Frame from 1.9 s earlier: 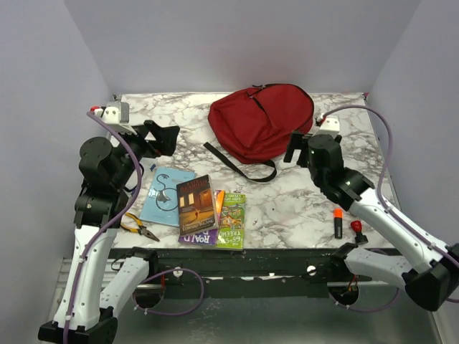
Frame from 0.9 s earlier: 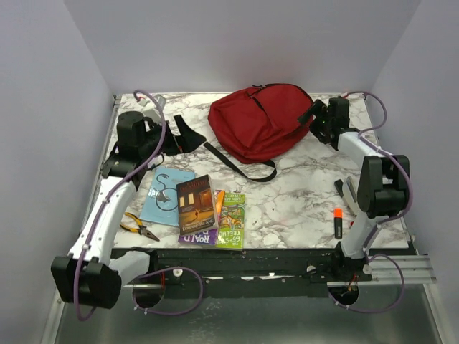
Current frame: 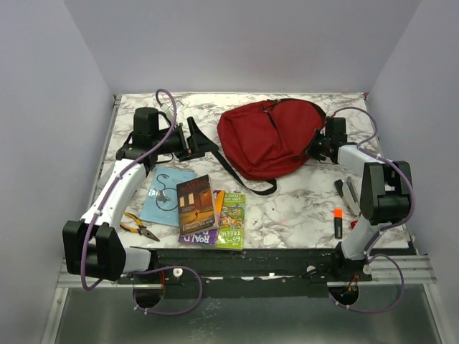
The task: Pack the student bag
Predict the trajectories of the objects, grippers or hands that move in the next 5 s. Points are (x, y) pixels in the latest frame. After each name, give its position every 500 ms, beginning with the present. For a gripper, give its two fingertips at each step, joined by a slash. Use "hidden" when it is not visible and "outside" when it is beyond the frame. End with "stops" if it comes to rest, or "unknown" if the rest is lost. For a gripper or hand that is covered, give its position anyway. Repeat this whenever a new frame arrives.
red backpack: (270, 138) (272, 138) (274, 138) (275, 141) (277, 157) (278, 165) stops
robot's left gripper: (205, 153)/(218, 147) (207, 152)/(219, 147) (208, 152)/(220, 146) (208, 154)/(221, 147) (211, 157)/(224, 147) (225, 156)/(238, 149) (232, 160)/(235, 159) stops
robot's right gripper: (304, 153)/(304, 153) (313, 140)/(327, 145) (258, 127)/(266, 128) (262, 160)/(267, 160) (270, 185)/(276, 185) (271, 182)/(278, 182) (264, 138)/(275, 138) (258, 138)/(268, 134) (262, 133)/(266, 130) (267, 132)/(267, 132) (282, 138)/(282, 138)

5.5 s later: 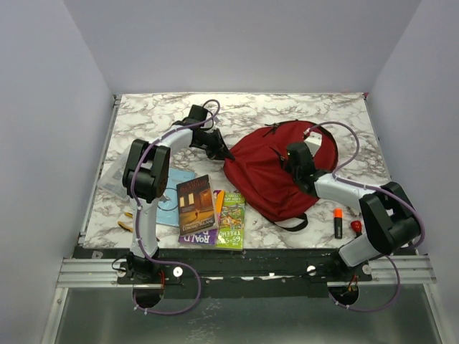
red backpack: (280, 168) (276, 167) (275, 163) (275, 163) (275, 163) (276, 164) (281, 168) (284, 171) (280, 167) (273, 160) (273, 159)
robot's left gripper: (233, 158)/(233, 158) (227, 154)/(227, 154) (226, 153)/(238, 145) (224, 151)/(240, 146) (229, 146)/(248, 147) (248, 137)/(268, 139) (256, 148)/(270, 147) (263, 149)/(263, 149) (261, 139)/(261, 139) (252, 131)/(252, 131) (244, 121)/(258, 116)
robot's right gripper: (293, 161)/(293, 161) (311, 170)/(311, 170) (275, 153)/(284, 155) (274, 154)/(279, 154) (276, 155)/(276, 155) (274, 156)/(274, 156) (273, 154)/(273, 154) (280, 162)/(280, 162) (295, 168)/(295, 168) (307, 173)/(307, 173) (298, 169)/(304, 170)

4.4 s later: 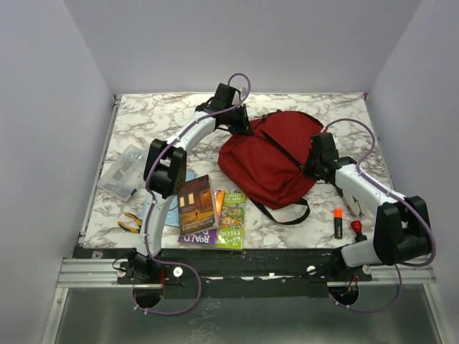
red backpack: (273, 160) (273, 159) (273, 158) (269, 150) (265, 142) (265, 142) (265, 142) (265, 142) (261, 145) (256, 149) (252, 152)
robot's left gripper: (252, 133)/(252, 133) (250, 119)/(259, 116) (235, 130)/(255, 125) (243, 138)/(263, 139) (242, 134)/(261, 136) (235, 130)/(254, 130) stops
robot's right gripper: (307, 173)/(307, 173) (302, 169)/(305, 170) (286, 187)/(296, 189) (260, 201)/(267, 205) (241, 170)/(250, 173) (254, 139)/(267, 141) (252, 138)/(271, 139) (254, 143)/(272, 143) (251, 146)/(261, 149) (244, 143)/(250, 148) (246, 141)/(248, 148)

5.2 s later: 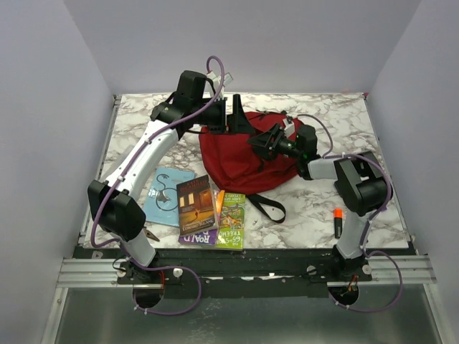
grey and black stapler: (349, 196) (349, 196) hidden hidden hidden (349, 196) (349, 196) (349, 196) (343, 193) (336, 191) (329, 188)
robot's left gripper: (237, 132)/(254, 131) (237, 132)/(254, 131) (237, 132)/(254, 131) (238, 132)/(255, 131) (238, 133)/(255, 131) (239, 132)/(255, 131) (245, 137)/(261, 136) (255, 145)/(271, 146) (257, 147)/(273, 148) stops
robot's right gripper: (246, 142)/(249, 150) (245, 130)/(254, 137) (245, 135)/(257, 142) (239, 128)/(245, 134) (240, 126)/(243, 130) (269, 130)/(278, 138) (344, 162)/(357, 180) (366, 185)/(373, 209) (351, 185)/(358, 207) (323, 174)/(337, 191) (321, 186)/(335, 197)

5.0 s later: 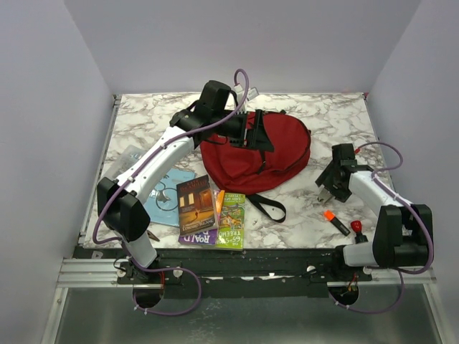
grey and black stapler: (329, 188) (328, 186) (328, 184) (320, 177) (310, 169) (283, 155) (275, 157) (269, 153) (264, 149) hidden hidden
robot's left gripper: (258, 148)/(274, 149) (254, 146)/(271, 148) (238, 143)/(260, 143) (239, 127)/(260, 127) (249, 140)/(259, 141) (252, 145)/(252, 145) (255, 146)/(255, 146) stops
robot's right gripper: (321, 186)/(336, 197) (325, 193)/(331, 196) (325, 187)/(332, 191) (313, 178)/(319, 181) (305, 178)/(312, 180) (281, 164)/(287, 164) (273, 167)/(279, 165) (265, 163)/(269, 161) (250, 154)/(255, 155) (249, 149)/(256, 154) (250, 146)/(254, 148)

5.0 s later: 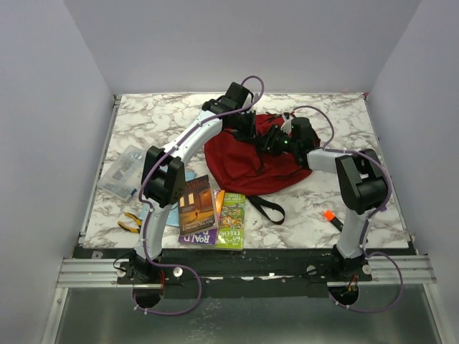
orange-capped black highlighter: (337, 223) (337, 223) (337, 223) (337, 223) (340, 221) (344, 217) stops
small red and black stamp: hidden (359, 232) (359, 232) (359, 232) (361, 232) (363, 232) (368, 231) hidden (378, 229) (371, 228) (353, 223)
robot's right gripper: (251, 146)/(255, 149) (255, 149)/(261, 152) (302, 153)/(323, 163) (324, 189)/(340, 209) (330, 212)/(340, 234) (320, 192)/(333, 209) (337, 188)/(349, 209) (368, 196)/(373, 220) (396, 201)/(399, 225) (380, 208)/(383, 232) (350, 199)/(360, 221)

